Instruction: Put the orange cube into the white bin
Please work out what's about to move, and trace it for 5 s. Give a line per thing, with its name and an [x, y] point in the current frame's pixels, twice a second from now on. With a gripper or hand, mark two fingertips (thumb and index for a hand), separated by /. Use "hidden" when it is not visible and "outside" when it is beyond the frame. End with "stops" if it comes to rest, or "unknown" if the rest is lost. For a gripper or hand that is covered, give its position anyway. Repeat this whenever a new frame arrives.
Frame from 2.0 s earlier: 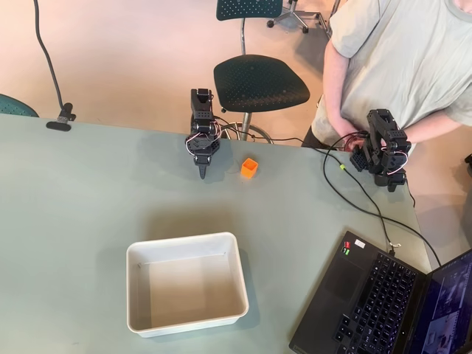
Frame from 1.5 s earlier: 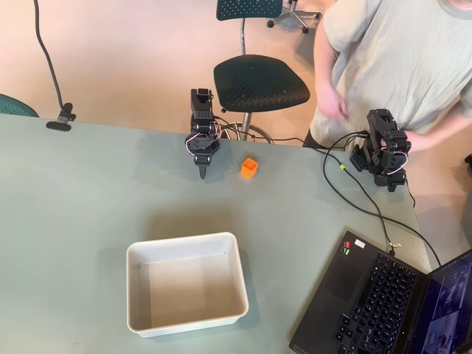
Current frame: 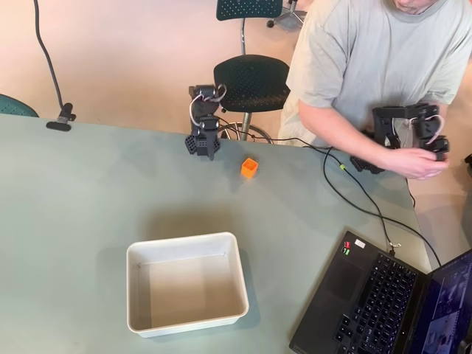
black robot gripper: [212, 160]/[211, 158] [240, 159]/[238, 157] [251, 159]/[249, 157] [253, 161]/[250, 158] [257, 169]/[245, 157] [260, 176]/[238, 156] [258, 178]/[236, 156] [261, 179]/[239, 158] [258, 177]/[240, 159] [251, 172]/[240, 160] [252, 174]/[242, 163]
human hand on the left: [435, 156]/[448, 164] [448, 162]/[456, 169] [454, 167]/[459, 172] [454, 170]/[460, 174] [450, 176]/[457, 180] [445, 180]/[453, 185] [443, 180]/[452, 185] [443, 181]/[451, 186] [442, 180]/[447, 185] [439, 178]/[443, 184] [446, 182]/[451, 189]
human hand on the right: outside [431, 156]/[415, 157] [431, 159]/[415, 157] [430, 162]/[414, 158] [423, 165]/[410, 159] [416, 166]/[407, 160] [416, 166]/[406, 160] [416, 168]/[406, 162] [417, 168]/[405, 162] [417, 168]/[404, 161] [424, 171]/[410, 164]

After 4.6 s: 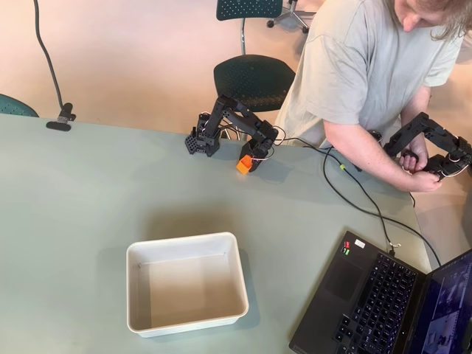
orange cube: [245, 164] [247, 169] [263, 181] [233, 178] [211, 214] [208, 224] [212, 225] [210, 226] [206, 265] stops
black robot gripper: [250, 171]/[240, 160] [253, 175]/[243, 164] [268, 187]/[263, 179] [233, 182]/[233, 176] [205, 216]/[218, 211] [199, 226]/[218, 222] [202, 227]/[222, 225] [200, 227]/[221, 226] [184, 220]/[221, 232] [190, 220]/[226, 231] [212, 195]/[225, 199]
human hand on the left: [438, 178]/[442, 184] [448, 184]/[453, 190] [469, 173]/[471, 186] [469, 177]/[471, 193] [464, 212]/[471, 225] [466, 221]/[471, 234] [465, 223]/[471, 235] [462, 224]/[471, 236] [459, 220]/[471, 231] [463, 212]/[471, 223] [468, 183]/[471, 197]
human hand on the right: [417, 168]/[403, 161] [426, 171]/[412, 165] [457, 167]/[447, 167] outside outside outside outside outside outside outside outside

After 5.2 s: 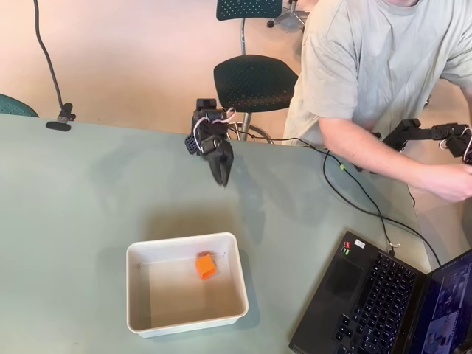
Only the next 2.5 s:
black robot gripper: [221, 185]/[225, 187] [234, 171]/[234, 169] [230, 168]/[230, 165] [222, 166]/[222, 164] [213, 171]/[213, 169] [203, 177]/[203, 174]
human hand on the left: [470, 171]/[471, 186] [467, 165]/[470, 179] [455, 171]/[461, 182] [437, 165]/[442, 176] [417, 173]/[422, 184] [396, 181]/[402, 191]

